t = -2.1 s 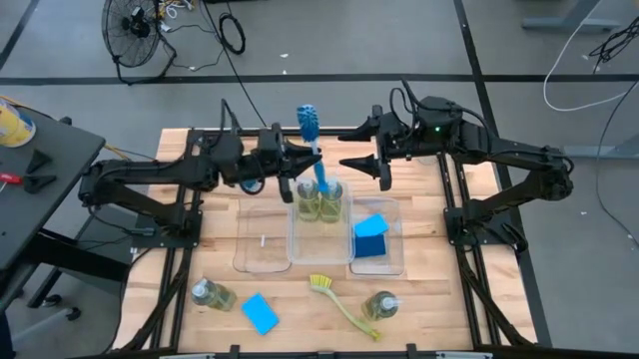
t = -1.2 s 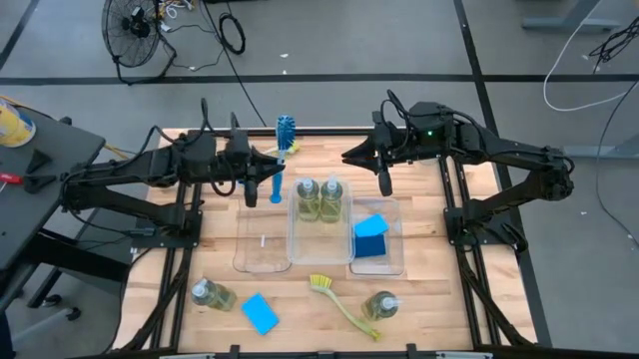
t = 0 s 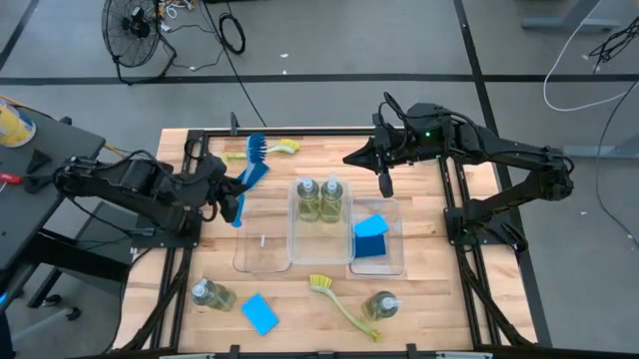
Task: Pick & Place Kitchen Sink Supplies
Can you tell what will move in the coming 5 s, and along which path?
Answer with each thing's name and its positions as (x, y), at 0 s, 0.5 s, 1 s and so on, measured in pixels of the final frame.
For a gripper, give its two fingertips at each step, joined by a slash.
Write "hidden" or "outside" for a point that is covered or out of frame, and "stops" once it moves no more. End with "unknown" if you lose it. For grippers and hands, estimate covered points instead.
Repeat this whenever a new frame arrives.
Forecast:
blue dish brush: (249, 177) (238, 179) (226, 177) (214, 170) (209, 175) (208, 180) (214, 186) (227, 190) (239, 190) (244, 190) (244, 198)
robot's left gripper: (246, 183)/(248, 186) (243, 190)/(245, 192) (223, 182)/(225, 184) (213, 173)/(215, 176) (214, 182)/(214, 185) (213, 188)/(212, 191) (223, 193)/(223, 197) (238, 194)/(238, 197) (249, 194)/(250, 196) (249, 195)/(250, 196) (249, 203)/(250, 204)

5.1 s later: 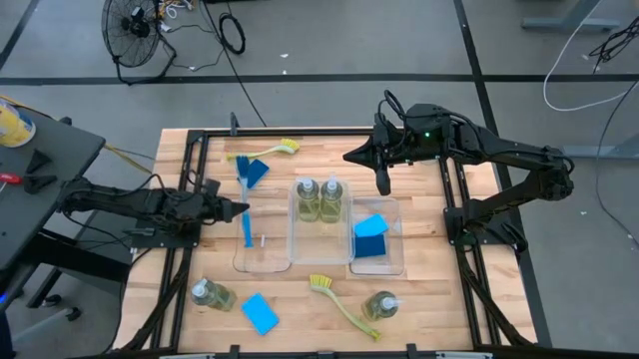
blue dish brush: (245, 199) (251, 203) (273, 211) stops
robot's left gripper: (249, 205)/(250, 206) (246, 207)/(249, 207) (247, 205)/(252, 206) (249, 189)/(252, 191) (238, 157)/(242, 162) (238, 153)/(245, 158) (239, 145)/(250, 154) (241, 144)/(253, 154) (251, 124)/(260, 136) (256, 133)/(264, 146) (259, 141)/(266, 152)
robot's right gripper: (344, 159)/(344, 159) (344, 159)/(344, 159) (345, 156)/(345, 156) (345, 157)/(345, 157) (345, 157)/(345, 157) (346, 158)/(346, 158) (346, 158)/(346, 158) (346, 156)/(346, 156) (348, 153)/(348, 153) (350, 147)/(350, 147) (351, 145)/(351, 145)

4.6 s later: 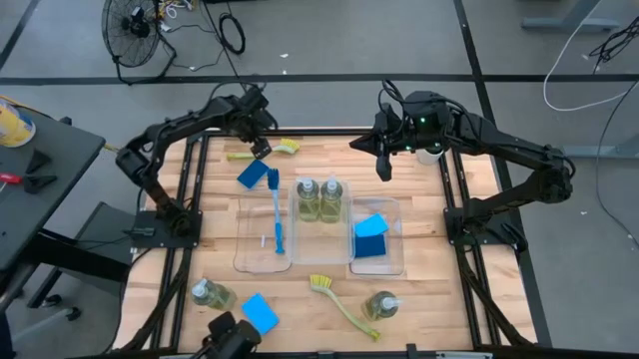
yellow-green dish brush: (266, 151) (266, 151) (266, 151) (266, 151) (262, 150) (259, 149) (252, 139) (249, 134) (251, 146) (252, 168) (249, 188)
robot's left gripper: (257, 135)/(264, 147) (259, 142)/(266, 153) (261, 144)/(268, 154) (261, 148)/(267, 158) (263, 153)/(264, 154) (256, 154)/(257, 156) (248, 141)/(250, 143) (246, 133)/(248, 135) (254, 152)/(256, 153) (255, 169)/(258, 169) (252, 188)/(255, 188)

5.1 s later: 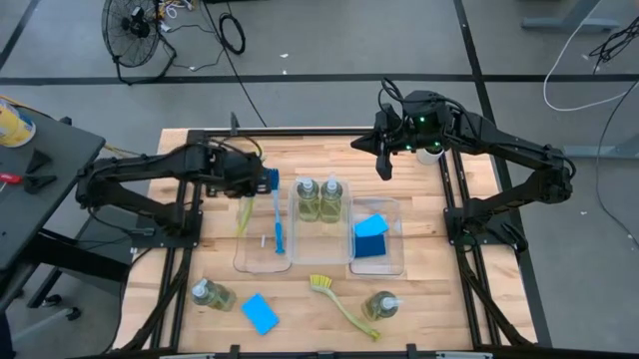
yellow-green dish brush: (249, 192) (256, 201) (256, 209) (261, 220) (268, 228) stops
robot's left gripper: (252, 192)/(256, 192) (258, 201)/(261, 201) (255, 209)/(259, 208) (255, 214)/(263, 214) (253, 206)/(269, 208) (263, 170)/(277, 178) (266, 139)/(276, 153) (247, 128)/(256, 142) (238, 120)/(249, 132) (234, 131)/(245, 140) (238, 146)/(250, 153)

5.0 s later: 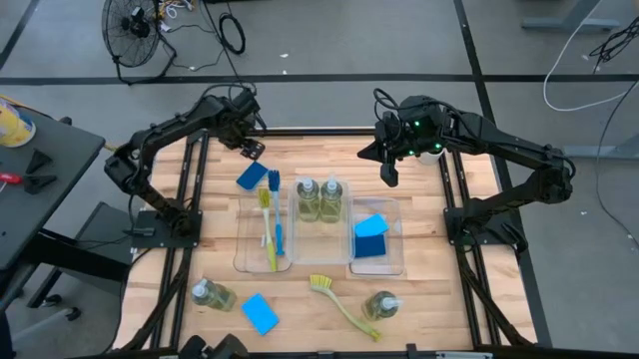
robot's left gripper: (238, 146)/(250, 153) (243, 151)/(255, 157) (246, 155)/(259, 162) (250, 156)/(263, 164) (250, 167)/(263, 173) (248, 170)/(262, 176) (248, 170)/(261, 176) (246, 169)/(260, 175) (251, 175)/(259, 179) (254, 176)/(255, 176) (254, 165)/(254, 165)

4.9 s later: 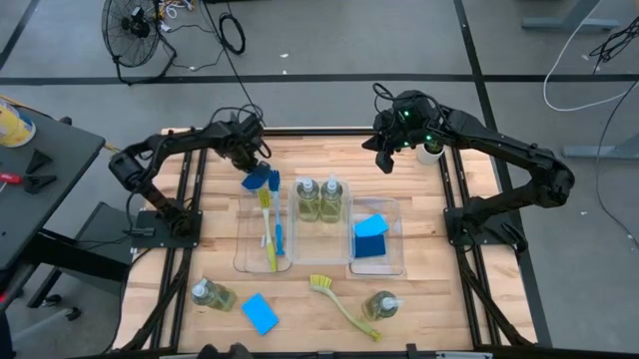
dark blue sponge: (257, 177) (257, 177) (257, 177) (257, 177) (257, 177) (258, 173) (264, 151) (276, 124) (306, 101) (328, 99) (334, 104)
robot's left gripper: (253, 169)/(253, 169) (253, 166)/(255, 167) (249, 168)/(262, 174) (251, 174)/(261, 178) (253, 173)/(255, 174) (255, 169)/(256, 170) (260, 146)/(260, 146) (271, 118)/(271, 118) (300, 95)/(300, 95) (322, 92)/(322, 92) (331, 104)/(331, 105)
robot's right gripper: (363, 147)/(363, 147) (363, 148)/(363, 148) (363, 148)/(363, 148) (363, 148)/(363, 148) (363, 148)/(363, 148) (363, 148)/(363, 148) (363, 148)/(363, 148) (363, 148)/(363, 148) (349, 129)/(352, 123) (346, 112)/(357, 102) (342, 107)/(354, 97)

